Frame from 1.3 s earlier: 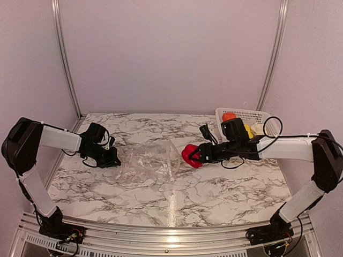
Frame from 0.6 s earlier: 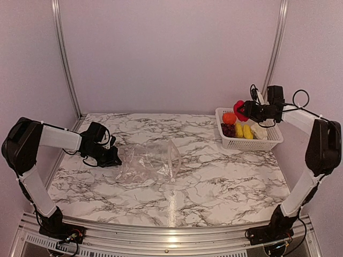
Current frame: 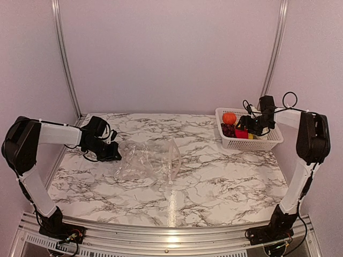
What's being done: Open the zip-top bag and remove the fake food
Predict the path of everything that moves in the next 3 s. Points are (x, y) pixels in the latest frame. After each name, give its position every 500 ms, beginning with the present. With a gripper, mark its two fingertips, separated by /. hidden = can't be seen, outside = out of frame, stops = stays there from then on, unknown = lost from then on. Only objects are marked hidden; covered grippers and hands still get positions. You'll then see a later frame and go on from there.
clear zip-top bag: (149, 161) (149, 160) (150, 160) (150, 159) (158, 152) (156, 145) (156, 145)
robot's left gripper: (120, 158)/(121, 158) (121, 154)/(121, 154) (122, 152)/(122, 152) (123, 151)/(123, 151) (123, 147)/(123, 147) (118, 141)/(129, 135) (106, 116)/(120, 110)
robot's right gripper: (236, 128)/(247, 131) (226, 118)/(236, 122) (179, 131)/(188, 135) (172, 143)/(177, 144) (192, 135)/(192, 135) (190, 119)/(198, 122) (195, 99)/(208, 102)

